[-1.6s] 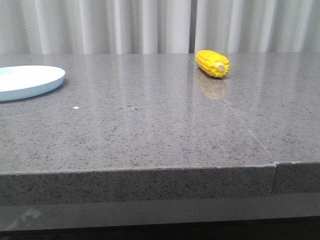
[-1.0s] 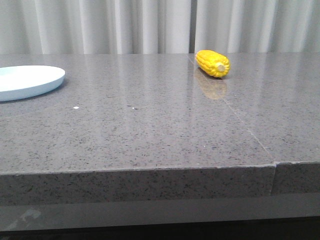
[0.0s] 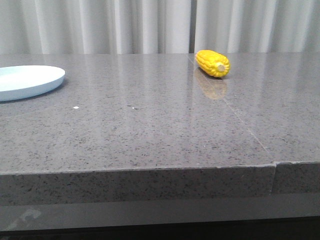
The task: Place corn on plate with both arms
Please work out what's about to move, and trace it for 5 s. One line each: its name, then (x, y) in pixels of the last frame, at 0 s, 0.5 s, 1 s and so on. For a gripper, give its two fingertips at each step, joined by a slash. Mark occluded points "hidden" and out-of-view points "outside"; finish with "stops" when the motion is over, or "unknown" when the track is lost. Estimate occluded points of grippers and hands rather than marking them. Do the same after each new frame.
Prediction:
light blue plate: (16, 83) (16, 83) (16, 83) (16, 83) (16, 83) (16, 83) (16, 82) (27, 77) (95, 44) (139, 78) (140, 94)
robot's left gripper: outside outside outside outside outside outside outside outside (50, 31)/(51, 30) (95, 65)/(96, 65) (90, 74)/(104, 68)

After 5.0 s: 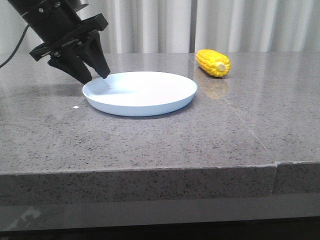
yellow corn cob: (213, 64) (213, 64) (213, 64) (213, 64) (213, 64) (213, 64) (213, 64) (214, 64) (213, 35) (184, 21) (145, 54)
robot's left gripper: (90, 74)/(103, 68) (58, 2)/outside outside outside stops
robot's right gripper: outside outside outside outside outside (275, 4)/(313, 5) (214, 23)/(242, 25) (202, 59)/(224, 60) (208, 40)/(225, 41) outside (137, 57)/(159, 62)

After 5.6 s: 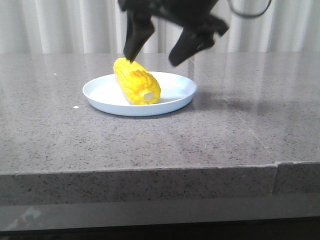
robot's right gripper: (134, 50)/(169, 58) outside outside outside outside stops

